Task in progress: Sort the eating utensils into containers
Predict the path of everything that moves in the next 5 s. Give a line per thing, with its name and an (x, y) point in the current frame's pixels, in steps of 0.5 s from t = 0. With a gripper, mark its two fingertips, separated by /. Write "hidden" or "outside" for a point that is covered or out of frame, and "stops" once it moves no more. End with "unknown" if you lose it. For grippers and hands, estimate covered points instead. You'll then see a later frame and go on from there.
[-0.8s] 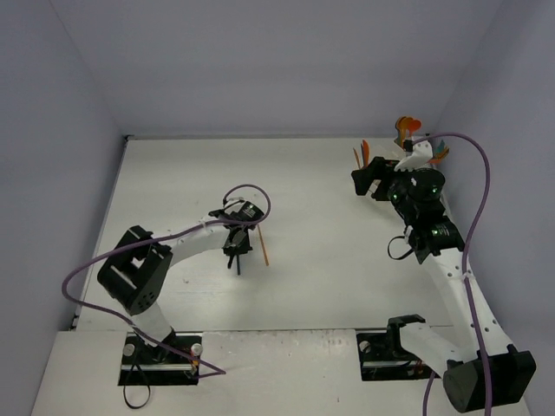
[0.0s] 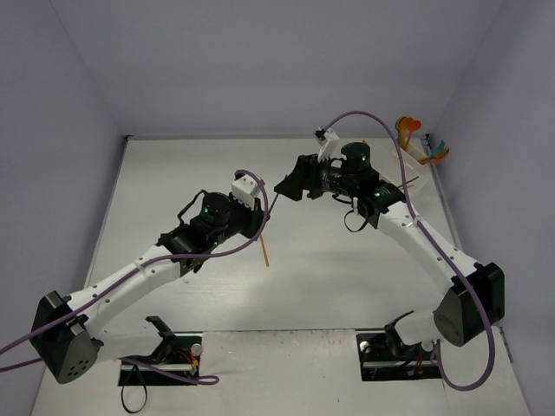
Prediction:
dark blue chopstick: (276, 198) (280, 202) (296, 198) (378, 166) (402, 173) (393, 177) (401, 185) (401, 185) hidden hidden (401, 185)
orange chopstick: (263, 245) (263, 245) (263, 245) (263, 245) (263, 245) (263, 245) (263, 245) (263, 244) (259, 246) (257, 236) (273, 183)
robot's left gripper: (267, 214)/(269, 215) (272, 216)/(274, 217) (261, 212)/(281, 223) (240, 232)/(263, 234) (234, 239)/(258, 240) (233, 242)/(257, 242) (238, 242)/(264, 240) (244, 249)/(269, 247) (254, 249)/(266, 248) (246, 252)/(249, 252) (265, 204)/(267, 205)
robot's right gripper: (275, 188)/(290, 183) (277, 186)/(279, 186) (301, 171)/(303, 171) (394, 146)/(397, 146) (413, 154)/(415, 155) (399, 160)/(406, 162) (395, 148)/(422, 156) (386, 146)/(418, 153) (375, 152)/(411, 157) (350, 160)/(382, 159) (291, 176)/(313, 166)

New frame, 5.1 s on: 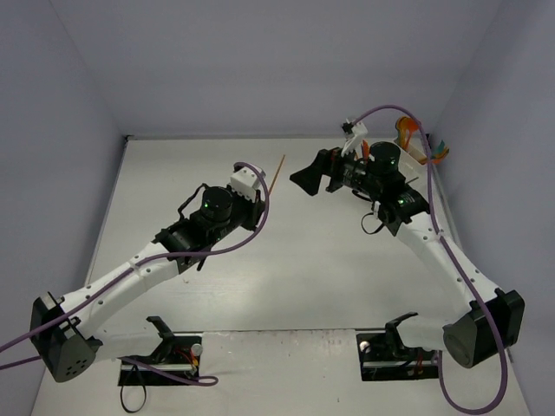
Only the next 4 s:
orange chopstick: (274, 179) (281, 186) (288, 192) (362, 162) (387, 167) (396, 178) (392, 192) stops
robot's left gripper: (265, 204)/(267, 205) (275, 207)/(277, 209) (267, 203)/(282, 214) (223, 219)/(254, 231) (202, 231)/(234, 238) (204, 233)/(236, 240) (201, 231)/(234, 237) (187, 214)/(222, 218) (166, 197)/(206, 201)
robot's right gripper: (291, 176)/(313, 166) (276, 179)/(286, 175) (287, 169)/(289, 168) (363, 141)/(365, 141) (403, 147)/(406, 148) (404, 154)/(407, 155) (393, 160)/(408, 164) (400, 150)/(437, 159) (434, 185)/(481, 196)

